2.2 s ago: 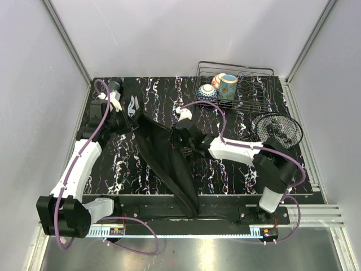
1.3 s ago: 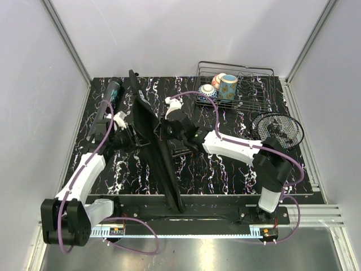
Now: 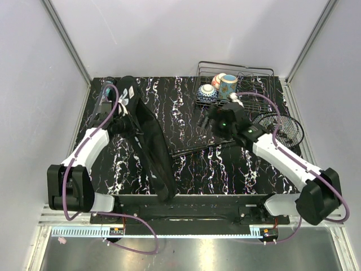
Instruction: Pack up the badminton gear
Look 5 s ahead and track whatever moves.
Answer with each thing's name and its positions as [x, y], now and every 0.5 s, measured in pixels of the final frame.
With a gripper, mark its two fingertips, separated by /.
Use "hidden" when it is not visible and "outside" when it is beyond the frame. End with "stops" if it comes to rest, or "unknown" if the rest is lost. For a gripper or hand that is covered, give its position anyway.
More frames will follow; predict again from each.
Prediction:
black racket bag: [147, 137] [149, 139] [151, 139] [152, 138] [152, 138] [152, 138] [153, 137] [155, 134] [157, 132] [158, 131] [160, 130]
badminton racket: [248, 136] [248, 136] [248, 136] [248, 136] [249, 136] [253, 134] [244, 129] [220, 129] [195, 141] [183, 145] [167, 134]
robot's left gripper: [142, 133]/[142, 133] [146, 135]/[146, 135] [147, 135]/[147, 135] [147, 133]/[147, 133] [147, 133]/[147, 133] [146, 133]/[146, 133] [150, 132]/[150, 132] [151, 127]/[151, 127] [150, 126]/[150, 126] [151, 127]/[151, 127] [160, 129]/[160, 129]
robot's right gripper: [198, 126]/[214, 133] [227, 140]/[235, 150] [230, 139]/[235, 146] [230, 136]/[234, 142] [231, 139]/[231, 141] [241, 140]/[241, 140] [249, 135]/[249, 135] [222, 139]/[222, 139] [202, 160]/[202, 160] [182, 146]/[182, 146] [165, 130]/[165, 130]

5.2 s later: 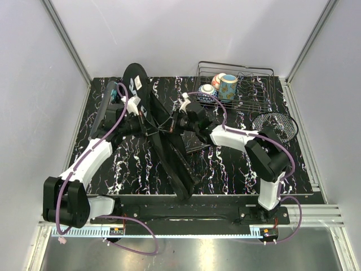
black racket bag: [160, 130] [159, 125] [163, 132] [162, 141] [162, 142] [162, 142] [162, 142] [161, 141] [159, 140] [156, 140] [154, 139]
badminton racket: [161, 130] [156, 121] hidden hidden hidden hidden hidden hidden hidden hidden hidden
badminton racket: [246, 136] [246, 136] [246, 136] [246, 136] [246, 136] [246, 136] [246, 136] [243, 133] [235, 121] [193, 132] [187, 147]
robot's left gripper: [159, 131]/[159, 131] [158, 130]/[158, 130] [158, 133]/[158, 133] [154, 136]/[154, 136] [154, 138]/[154, 138] [154, 137]/[154, 137] [154, 137]/[154, 137] [153, 136]/[153, 136] [150, 135]/[150, 135] [146, 134]/[146, 134] [145, 135]/[145, 135]
robot's right gripper: [160, 128]/[160, 128] [156, 128]/[156, 128] [155, 133]/[160, 132] [176, 134]/[194, 134] [227, 136]/[239, 151] [228, 133]/[236, 145] [231, 135]/[235, 141] [241, 151]/[241, 151] [244, 141]/[244, 141] [201, 151]/[201, 151] [198, 159]/[198, 159]

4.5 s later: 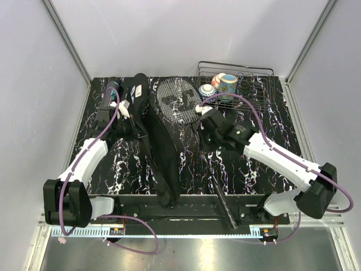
black racket bag: [156, 140] [154, 139] [154, 139] [154, 139] [155, 141] [164, 140] [173, 139] [174, 145] [173, 149] [173, 150] [174, 143]
badminton racket: [193, 130] [187, 147] [185, 148] [182, 147] [173, 147] [170, 139] [175, 131] [174, 140] [175, 146] [176, 147] [176, 139]
dark shuttlecock tube: [104, 109] [104, 109] [104, 109] [104, 109] [99, 110] [93, 111] [100, 111] [104, 110] [104, 110] [100, 110] [99, 111]
robot's left gripper: [146, 134]/[146, 134] [145, 135]/[145, 135] [146, 135]/[146, 135] [146, 135]/[146, 135] [150, 132]/[150, 132] [163, 136]/[163, 136] [172, 141]/[172, 141] [173, 140]/[173, 140] [173, 146]/[173, 146] stops
robot's right gripper: [201, 148]/[201, 148] [199, 159]/[199, 159] [194, 160]/[194, 160] [194, 162]/[194, 162] [178, 156]/[178, 156] [178, 154]/[178, 154] [174, 135]/[174, 135] [169, 118]/[169, 118] [174, 145]/[182, 142] [177, 175]/[184, 172] [176, 167]/[177, 167]

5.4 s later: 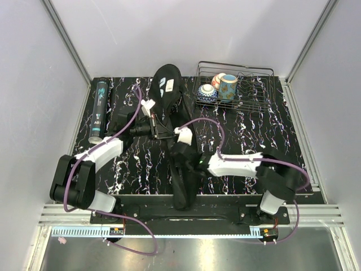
black racket bag: [177, 132] [177, 143] [173, 145] [173, 147] [174, 151] [171, 152] [176, 150] [180, 150] [181, 157] [182, 163] [183, 164]
badminton racket: [175, 128] [178, 137] hidden hidden hidden hidden hidden hidden hidden hidden hidden
robot's left gripper: [175, 136]/[175, 136] [173, 145]/[173, 145] [171, 147]/[171, 147] [171, 147]/[171, 147] [167, 146]/[178, 147] [166, 145]/[178, 149] [169, 147]/[169, 147] [184, 150]/[184, 150] [182, 155]/[182, 155] [185, 154]/[185, 155] [186, 155]/[186, 155]
robot's right gripper: [175, 155]/[175, 155] [172, 154]/[182, 152] [187, 138]/[199, 138] [182, 139]/[185, 138] [173, 135]/[173, 135] [175, 135]/[175, 135] [186, 127]/[194, 130] [218, 132]/[223, 133] [210, 130]/[214, 131] [214, 135]/[219, 134] [219, 134]/[223, 135]

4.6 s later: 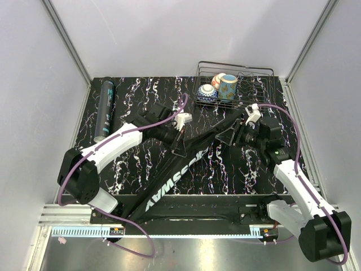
black racket bag: [183, 164] [183, 164] [183, 164] [184, 164] [186, 168] [188, 172] stops
robot's left gripper: [186, 155]/[186, 155] [186, 155]/[186, 155] [186, 155]/[186, 155] [186, 155]/[186, 156] [186, 157]/[187, 158] [187, 140]/[195, 145] [181, 158]/[189, 164] [204, 174]/[211, 180] [212, 168]/[220, 178] [214, 166]/[220, 172] [210, 162]/[222, 175]
robot's right gripper: [216, 136]/[222, 137] [220, 132]/[223, 133] [219, 132]/[219, 132] [200, 146]/[200, 146] [192, 158]/[192, 158] [191, 158]/[191, 158] [226, 147]/[235, 155] [229, 153]/[236, 161] [230, 153]/[230, 153] [231, 150]/[231, 150] [230, 148]/[230, 148]

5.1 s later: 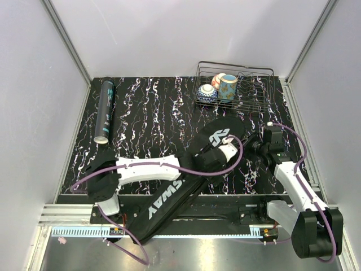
black racket bag: [189, 171] [189, 171] [189, 171] [190, 170] [193, 170] [196, 169] [200, 169] [204, 163] [204, 162] [204, 161] [198, 168]
robot's left gripper: [207, 162]/[220, 176] [207, 178]/[216, 190] [208, 176]/[212, 182] [209, 178]/[209, 178] [198, 163]/[198, 163] [197, 165]/[197, 165] [200, 158]/[200, 158] [183, 154]/[195, 162] [195, 158]/[209, 175] [201, 168]/[201, 169] [196, 170]/[196, 170]
robot's right gripper: [230, 147]/[230, 147] [230, 146]/[230, 146] [230, 146]/[230, 146] [230, 146]/[230, 146] [226, 145]/[226, 145] [225, 140]/[225, 140] [235, 134]/[235, 134] [240, 132]/[240, 132] [240, 128]/[240, 128] [238, 127]/[239, 128] [226, 130]/[236, 132]

